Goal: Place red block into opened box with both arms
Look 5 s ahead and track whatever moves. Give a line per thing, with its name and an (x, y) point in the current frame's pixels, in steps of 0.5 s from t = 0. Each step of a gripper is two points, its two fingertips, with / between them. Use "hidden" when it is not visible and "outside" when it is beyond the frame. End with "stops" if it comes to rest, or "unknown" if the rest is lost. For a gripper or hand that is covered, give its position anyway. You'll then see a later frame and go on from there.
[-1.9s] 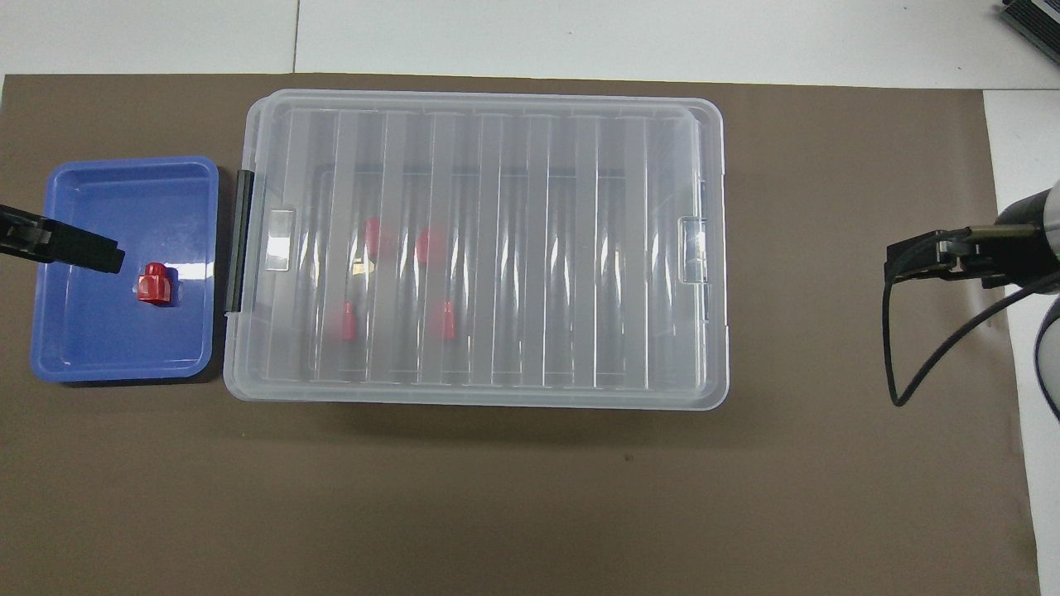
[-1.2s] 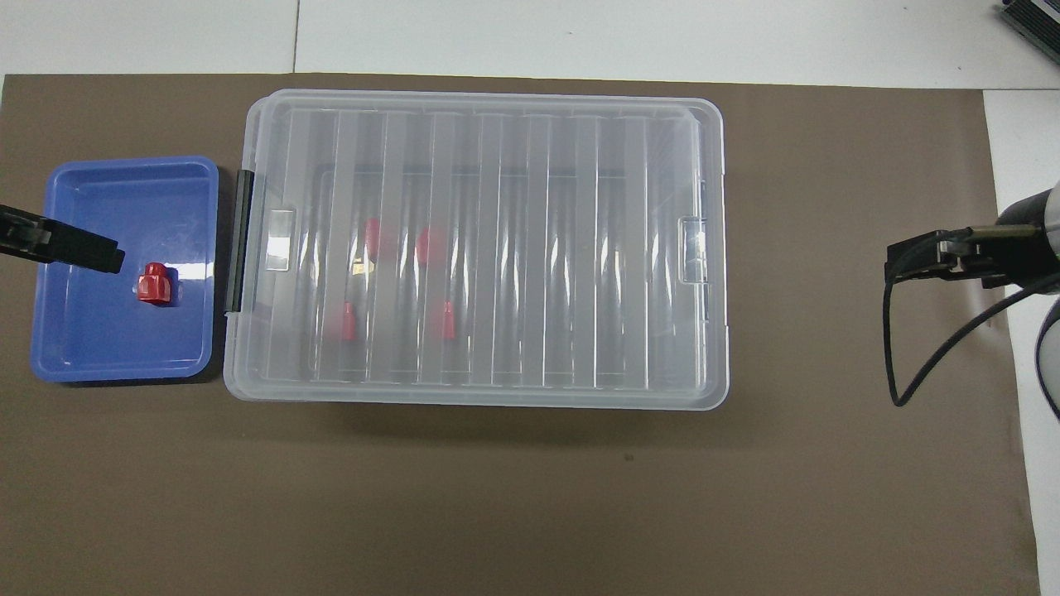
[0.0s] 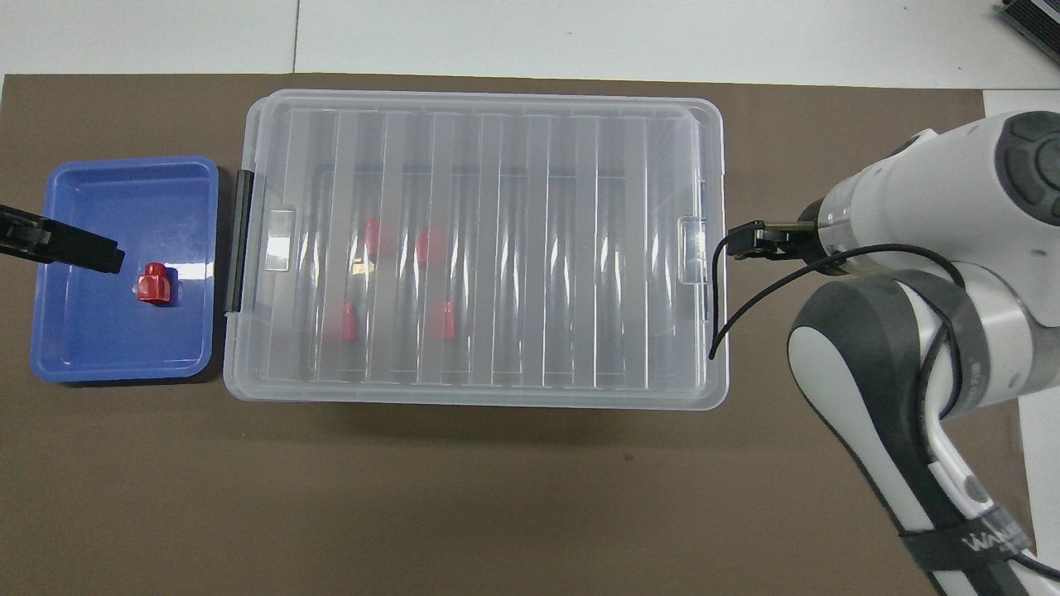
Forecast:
clear plastic lid: (484, 248) (484, 248) (485, 248) (516, 248) (578, 249) (629, 251) (660, 252) stops
robot's left gripper: (109, 258)/(16, 238) (109, 258)/(16, 238) (109, 259)/(16, 238) (109, 259)/(16, 238) (109, 259)/(16, 238) (109, 259)/(16, 238) (109, 259)/(16, 239) (63, 264)/outside (58, 247)/outside (118, 246)/(44, 248) (140, 267)/(75, 274)
robot's right gripper: (815, 255)/(743, 250) (783, 262)/(717, 258) (780, 267)/(714, 263) (805, 261)/(739, 260) (872, 261)/(807, 270) (909, 255)/(849, 277) (942, 252)/(887, 283) (945, 252)/(890, 284) (955, 277)/(885, 293) (962, 292)/(879, 291) (1011, 283)/(917, 278)

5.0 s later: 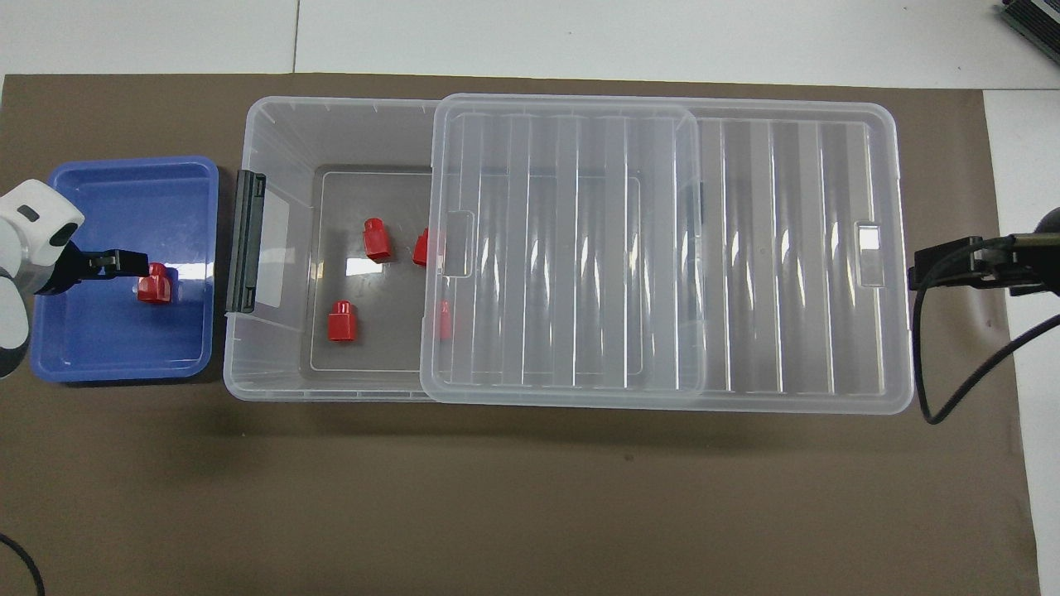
red block: (154, 285) (154, 285) (154, 285) (154, 285) (119, 259) (180, 243) (303, 258) (352, 290) (374, 308) (385, 308) (388, 305)
robot's left gripper: (139, 267)/(74, 273) (174, 276)/(114, 285) (168, 278)/(130, 284) (163, 281)/(142, 284) (138, 253)/(114, 256) (217, 227)/(191, 239) (336, 231)/(312, 244) (360, 282)/(338, 293) (386, 300)/(366, 310) (392, 296)/(373, 304) (394, 293)/(371, 303)

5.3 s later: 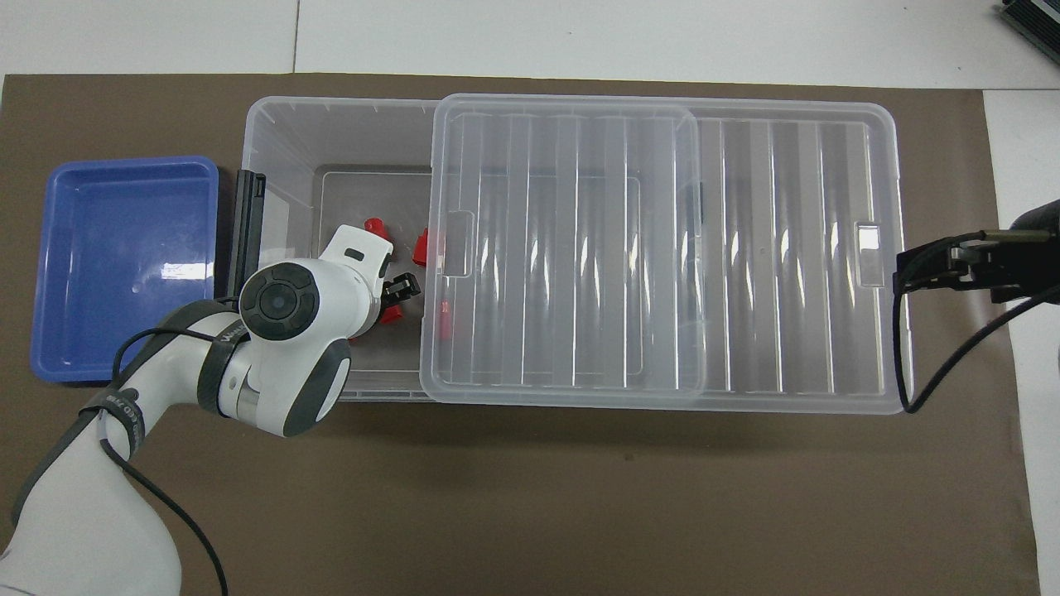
clear plastic lid: (666, 252) (666, 252) (666, 252) (666, 252) (666, 252) (665, 252) (656, 252) (629, 252) (572, 250) (521, 248) (492, 248)
robot's left gripper: (402, 289)/(359, 308) (402, 288)/(360, 306) (402, 277)/(359, 296) (370, 272)/(319, 294) (199, 251)/(111, 264) (124, 263)/(29, 269) (115, 268)/(18, 272) (100, 240)/outside (94, 245)/outside (107, 257)/(8, 258) (108, 257)/(8, 258)
robot's right gripper: (993, 290)/(901, 283) (993, 290)/(901, 283) (991, 287)/(902, 279) (952, 264)/(926, 261) (934, 234)/(934, 234) (913, 217)/(912, 217) (896, 216)/(895, 216) (868, 216)/(868, 216) (812, 227)/(812, 227) (763, 235)/(762, 235) (737, 240)/(736, 240)

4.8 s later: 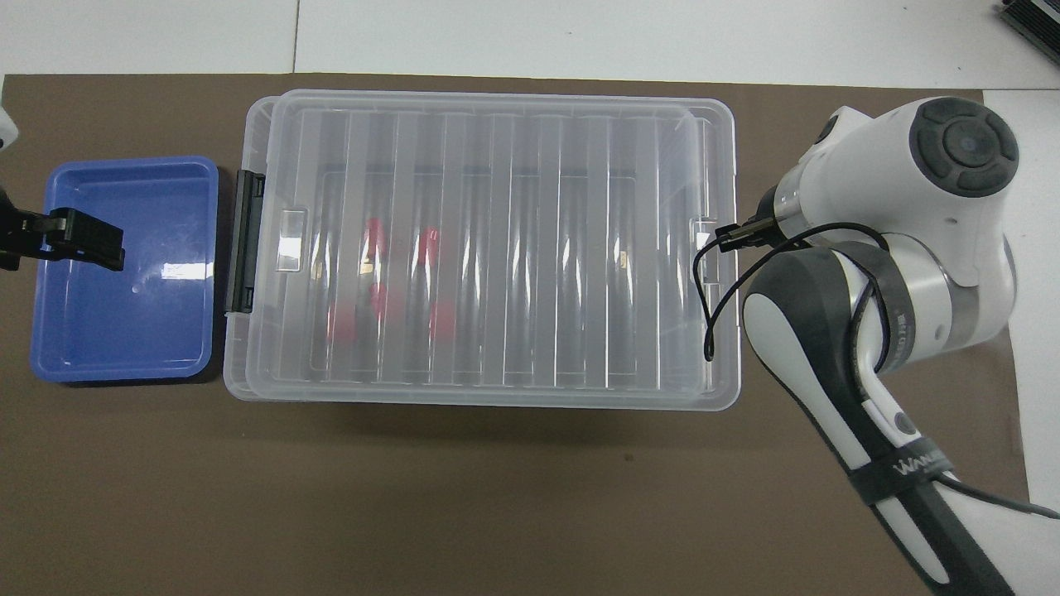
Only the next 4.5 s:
robot's left gripper: (111, 257)/(12, 258) (105, 257)/(6, 259) (128, 259)/(30, 257) (142, 261)/(45, 256) (130, 260)/(31, 257) stops
robot's right gripper: (742, 238)/(742, 238) (736, 240)/(735, 240) (732, 241)/(731, 241) (742, 240)/(741, 240) (816, 239)/(804, 240) (954, 249)/(877, 242) (1001, 286)/(911, 278) (1000, 275)/(906, 267) (995, 281)/(899, 275) (1000, 282)/(904, 276)

